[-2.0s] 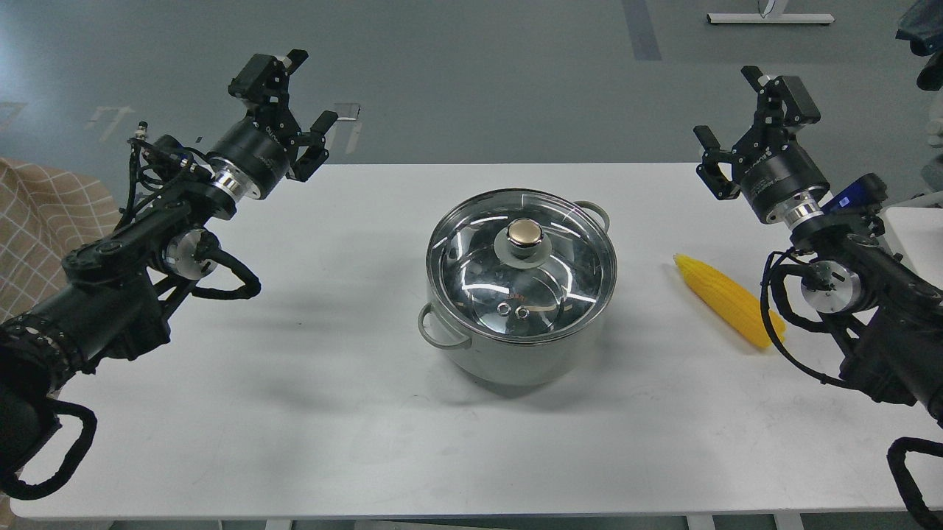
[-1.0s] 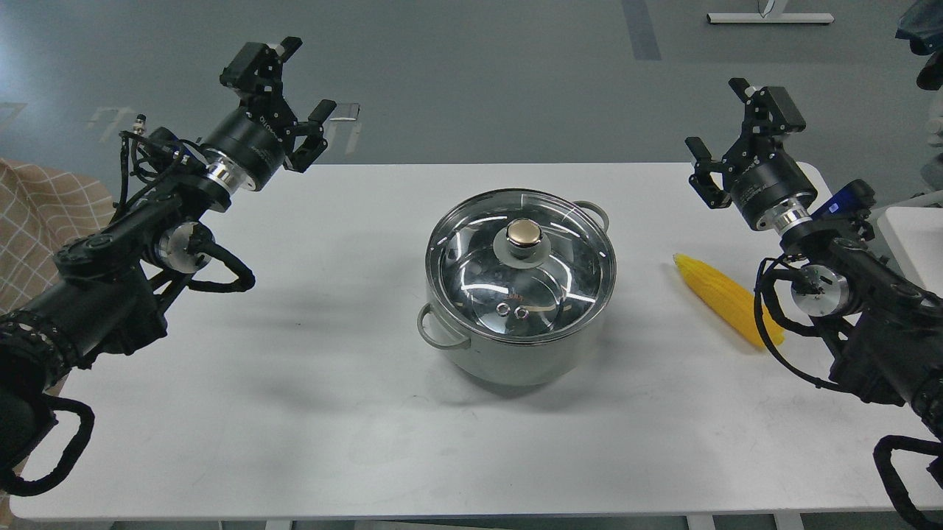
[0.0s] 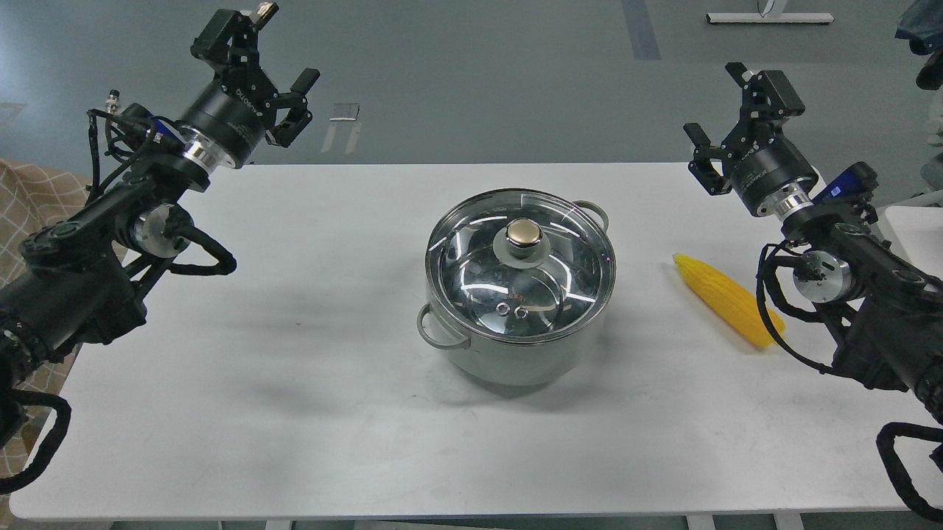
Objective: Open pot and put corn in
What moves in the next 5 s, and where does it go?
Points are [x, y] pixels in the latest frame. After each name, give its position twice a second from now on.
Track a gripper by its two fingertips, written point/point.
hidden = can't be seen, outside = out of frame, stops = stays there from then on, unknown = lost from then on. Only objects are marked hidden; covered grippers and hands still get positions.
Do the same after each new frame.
glass pot lid with brass knob: [522, 265] [522, 265] [522, 265] [522, 265] [522, 265] [522, 265] [517, 254] [448, 160] [272, 184] [253, 272] [248, 293]
robot's left gripper: [274, 9]/[314, 70] [277, 4]/[317, 67] outside [560, 199]/[530, 136] [559, 254]/[529, 199] [558, 261]/[530, 214] [554, 244]/[534, 211] [492, 125]/[468, 91] [270, 175]/[240, 149] [268, 247]/[238, 230] [260, 261]/[229, 253]
robot's right gripper: [731, 68]/[691, 123] [732, 67]/[692, 122] [745, 69]/[706, 125] [777, 68]/[735, 125] [774, 78]/[734, 134] [768, 84]/[728, 139] [764, 91]/[725, 145] [768, 91]/[729, 146] [768, 99]/[729, 153] [761, 105]/[724, 158] [761, 110]/[724, 163]

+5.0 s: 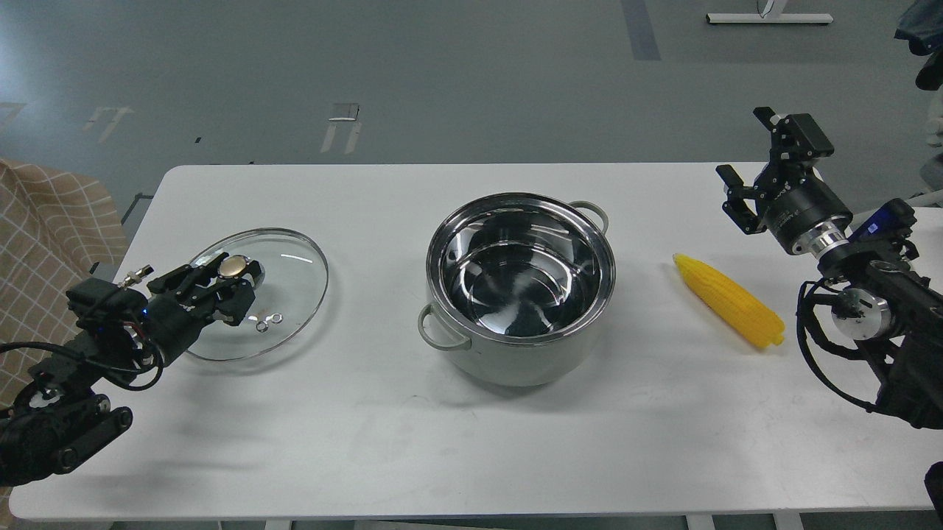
yellow corn cob: [731, 302] [731, 302] [731, 302] [731, 302] [731, 302] [734, 295] [758, 168] [580, 169] [540, 213] [519, 251] [523, 283]
robot's left gripper: [260, 262]/[229, 254] [258, 273]/[227, 266] [202, 114]/[166, 124] outside outside outside outside outside outside outside outside
robot's right gripper: [760, 111]/[724, 164] [759, 113]/[723, 166] [765, 108]/[747, 162] [763, 222]/[812, 227] [735, 294]/[782, 281] [736, 304]/[746, 300] [773, 193]/[784, 188] [616, 162]/[624, 151] [567, 255]/[576, 239] [539, 271]/[554, 247] [535, 282]/[564, 240]

